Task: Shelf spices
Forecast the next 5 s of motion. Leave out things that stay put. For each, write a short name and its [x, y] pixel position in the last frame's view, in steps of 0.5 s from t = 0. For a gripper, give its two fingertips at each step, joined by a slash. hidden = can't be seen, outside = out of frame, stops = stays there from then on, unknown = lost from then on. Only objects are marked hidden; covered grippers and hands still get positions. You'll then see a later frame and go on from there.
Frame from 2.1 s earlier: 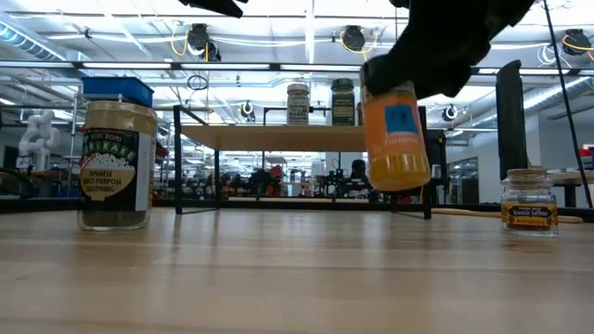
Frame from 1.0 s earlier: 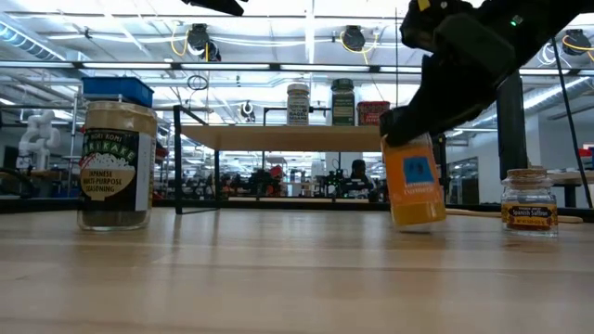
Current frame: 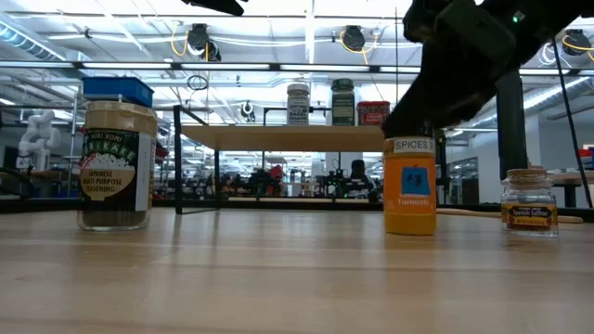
robot's left gripper: [245, 14]/outside outside outside [262, 32]/[276, 27] [276, 55]/[287, 51] [277, 58]/[285, 52] [279, 72]/[285, 62] [290, 96]/[295, 87] [298, 100]/[302, 90] [305, 96]/[307, 87] [306, 94]/[307, 89]
robot's right gripper: [385, 129]/[392, 139] [389, 75]/[392, 96] [424, 15]/[414, 50] [432, 11]/[422, 49] [432, 12]/[420, 49] [432, 11]/[420, 49] [429, 9]/[418, 47] stops

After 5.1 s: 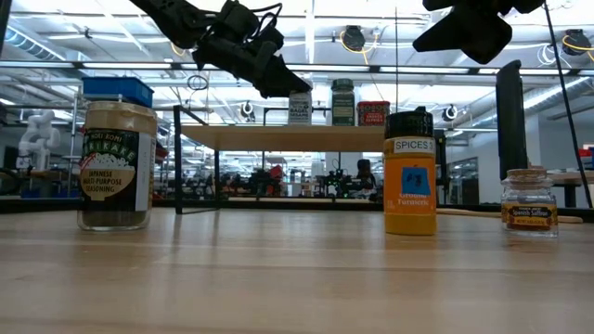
white-lidded bagel seasoning jar: [300, 103] [300, 99] [289, 74] [265, 49] [247, 48] [235, 85] [223, 121] [220, 142] [216, 161] [214, 170] [218, 172]
robot's left gripper: [306, 94]/[307, 89] [306, 87]/[308, 80] [300, 60]/[299, 45] [288, 20]/outside [275, 18]/outside [253, 78]/[253, 63] [242, 103]/[240, 93] [244, 108]/[245, 97] [245, 135]/[246, 128] [241, 140]/[239, 133] [241, 140]/[239, 132]

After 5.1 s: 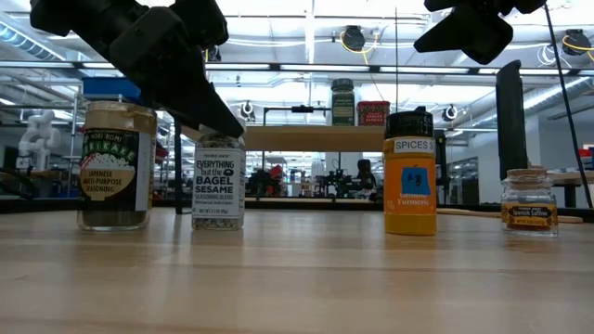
white-lidded bagel seasoning jar: [219, 173] [215, 173] [195, 166] [192, 168] [189, 170] stops
robot's left gripper: [241, 140]/[239, 132] [238, 138]/[234, 131] [222, 133]/[214, 125] [217, 139]/[208, 132] [224, 119]/[213, 109] [276, 31]/[280, 20] [304, 15]/[312, 2] [308, 20]/[317, 13] [317, 52]/[328, 44] [327, 71]/[338, 63] [327, 78]/[340, 69]

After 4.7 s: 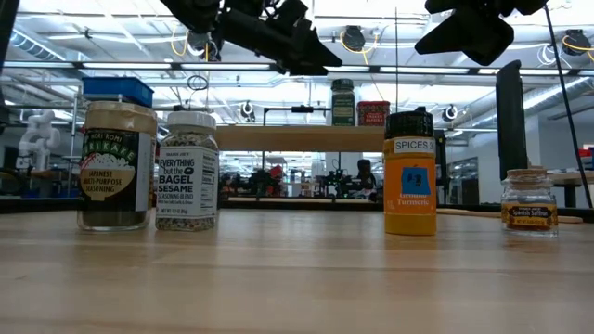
green-lidded herb jar: [343, 105] [343, 105] [343, 105] [345, 103] [349, 101] [351, 90] [352, 54] [362, 27] [365, 16] [366, 9] [364, 8]
robot's left gripper: [328, 71]/[340, 63] [328, 79]/[341, 70] [337, 90]/[349, 81] [344, 93]/[355, 84] [352, 86]/[359, 80] [357, 80]/[363, 73] [355, 39]/[359, 24] [371, 6]/outside outside outside outside
robot's right gripper: [429, 14]/[418, 49] [427, 32]/[417, 64] [425, 31]/[415, 63] [426, 32]/[415, 63] [426, 31]/[415, 62] [426, 31]/[415, 62] [416, 16]/[409, 51] outside/[402, 14] outside/[415, 10] outside/[412, 13] outside/[408, 19]

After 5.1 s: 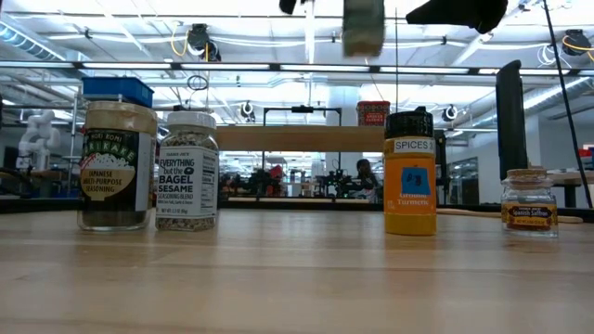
orange turmeric bottle: [409, 173] [409, 173] [409, 173] [414, 173] [427, 173] stops
green-lidded herb jar: [364, 8] [328, 83] [334, 129] [368, 173] [380, 163] [399, 92] [418, 20] [423, 6] [426, 6] [430, 6] [449, 3]
robot's left gripper: outside [328, 60]/[344, 40] [335, 103]/[351, 85] [363, 140]/[383, 124] [375, 125]/[397, 110] [372, 56]/[393, 29] outside outside outside outside outside
robot's right gripper: outside/[408, 19] outside/[408, 18] outside/[412, 26] outside/[413, 28] outside/[415, 31] outside/[416, 30] outside outside outside/[430, 22] outside/[412, 19] outside/[420, 12]

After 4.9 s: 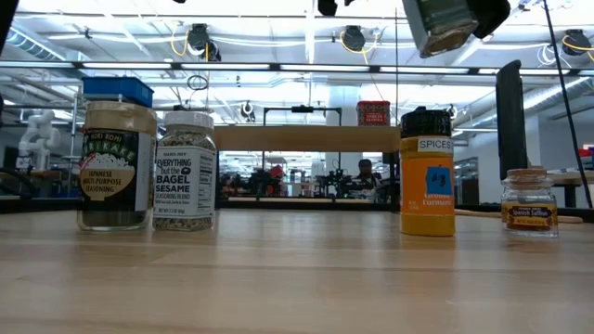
orange turmeric bottle: [427, 173] [427, 173] [427, 173] [427, 173] [426, 173] [386, 158] [347, 153] [352, 146] [364, 158] [366, 170] [369, 170]
green-lidded herb jar: [436, 4] [501, 2] [502, 1] [504, 1] [505, 1] [499, 5] [486, 37] [467, 65] [463, 85] [464, 93] [464, 92]
robot's left gripper: outside [372, 37]/outside [405, 83]/[432, 53] [414, 123]/[447, 107] [427, 144]/[456, 133] [404, 135]/[420, 130] [359, 118]/[370, 113] [361, 120]/[375, 115] [377, 141]/[394, 139] [377, 140]/[393, 138] [385, 135]/[400, 130]
robot's right gripper: outside/[417, 16] outside outside outside outside outside/[472, 10] [473, 32]/[460, 53] [454, 72]/[447, 84] [451, 101]/[447, 109] stops

